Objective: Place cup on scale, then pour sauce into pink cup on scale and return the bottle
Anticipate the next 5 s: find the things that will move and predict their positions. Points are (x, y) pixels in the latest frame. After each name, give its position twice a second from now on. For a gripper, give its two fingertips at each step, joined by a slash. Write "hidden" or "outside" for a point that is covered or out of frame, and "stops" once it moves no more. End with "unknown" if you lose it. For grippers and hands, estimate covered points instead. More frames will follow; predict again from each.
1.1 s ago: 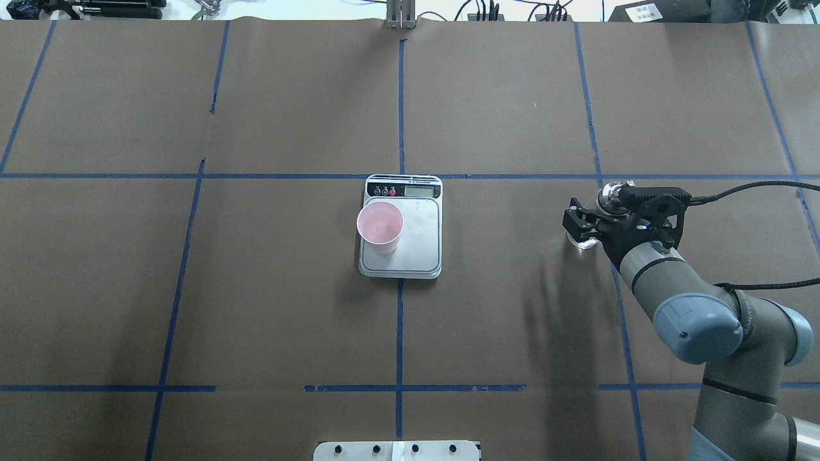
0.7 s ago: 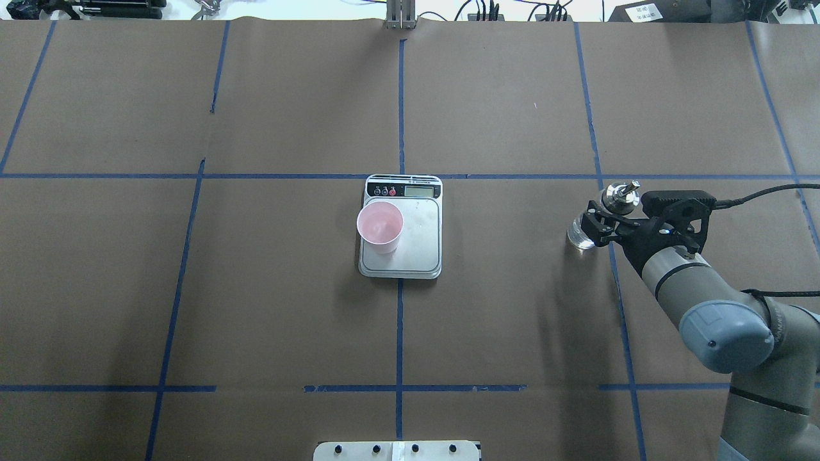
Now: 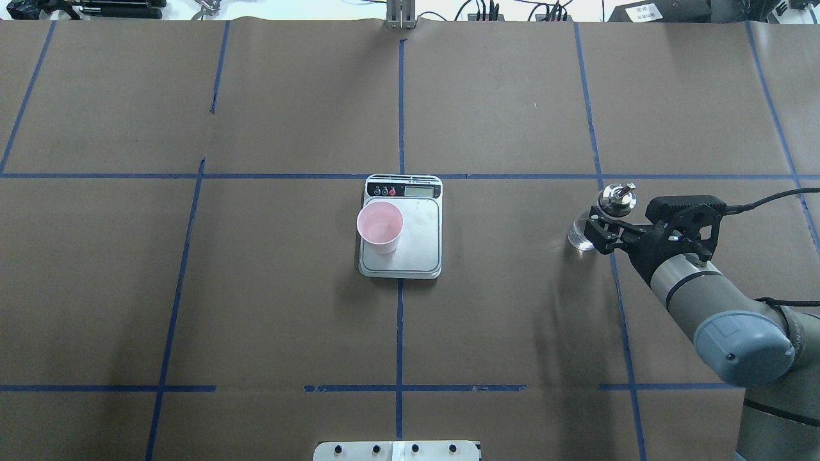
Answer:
robot's right gripper: (593, 210)/(644, 209) (590, 211)/(642, 209) (596, 207)/(649, 205) (604, 188)/(660, 185) (604, 188)/(660, 180) (666, 159)/(721, 154) (790, 156)/outside outside outside outside outside

